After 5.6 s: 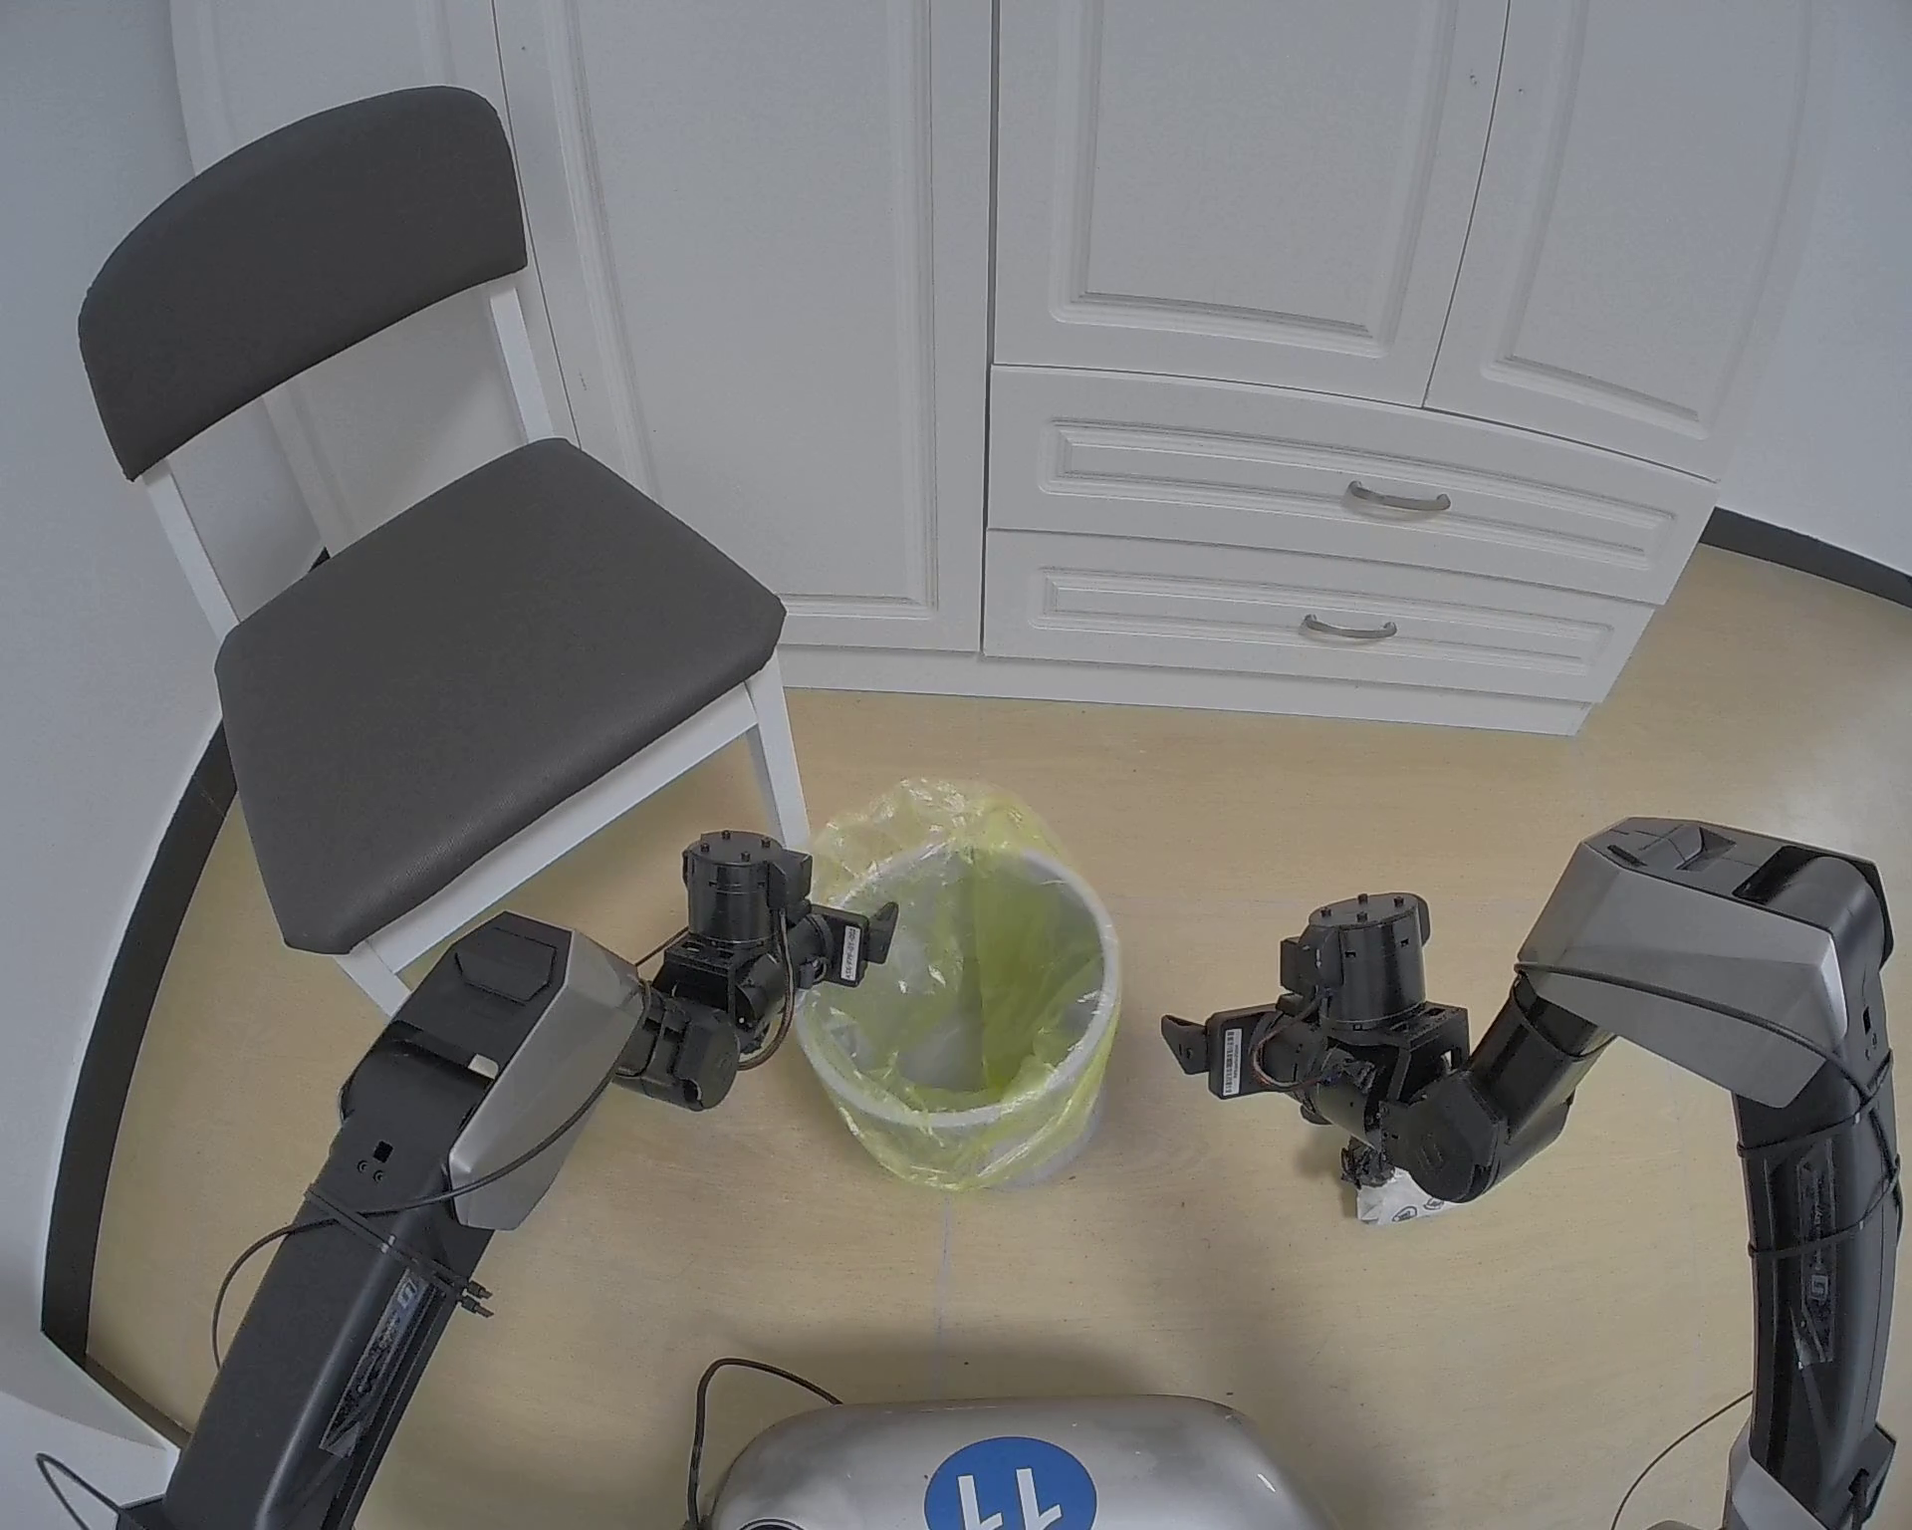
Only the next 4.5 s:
yellow plastic bag: (959, 989) (983, 1018) (1021, 1006) (1024, 1001) (1022, 1001) (1022, 1003) (1041, 1025) (1051, 1045) (1043, 1059) (1037, 1070)
light grey trash bin: (962, 1013) (989, 1037) (1037, 1026) (1044, 1022) (1043, 1022) (1043, 1022) (1051, 1038) (1055, 1052) (1050, 1058) (1046, 1064)
robot's left gripper: (778, 884)/(889, 908) (800, 958)/(913, 991) (877, 959)/(998, 1003) (865, 945)/(991, 987) (746, 858)/(870, 885) (777, 863)/(893, 887) (785, 952)/(896, 980) (814, 1024)/(927, 1063) (711, 1022)/(823, 1061) (731, 942)/(845, 971)

